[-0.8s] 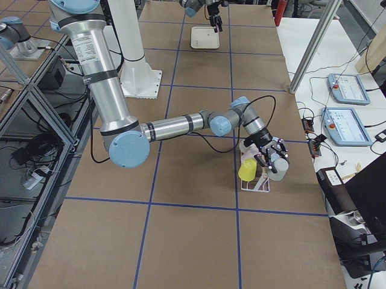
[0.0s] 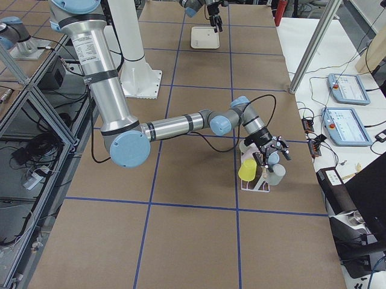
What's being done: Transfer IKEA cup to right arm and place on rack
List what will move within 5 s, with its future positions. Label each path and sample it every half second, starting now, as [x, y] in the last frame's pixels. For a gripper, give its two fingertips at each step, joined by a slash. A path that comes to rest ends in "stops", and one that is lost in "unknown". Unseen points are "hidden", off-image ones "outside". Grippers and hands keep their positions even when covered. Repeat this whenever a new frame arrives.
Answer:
robot's left gripper: [222, 32]/[217, 33] [222, 32]/[217, 33] [222, 32]/[217, 33] [222, 32]/[217, 33] [222, 31]/[217, 32] [222, 27]/[217, 29] [228, 4]/[221, 10] outside outside outside outside
robot's right gripper: [273, 172]/[289, 161] [276, 163]/[292, 151] [276, 174]/[297, 164] [248, 185]/[272, 188] [229, 187]/[241, 203] [213, 186]/[214, 207] [206, 189]/[203, 210] [202, 191]/[199, 213] [200, 190]/[196, 211] stops

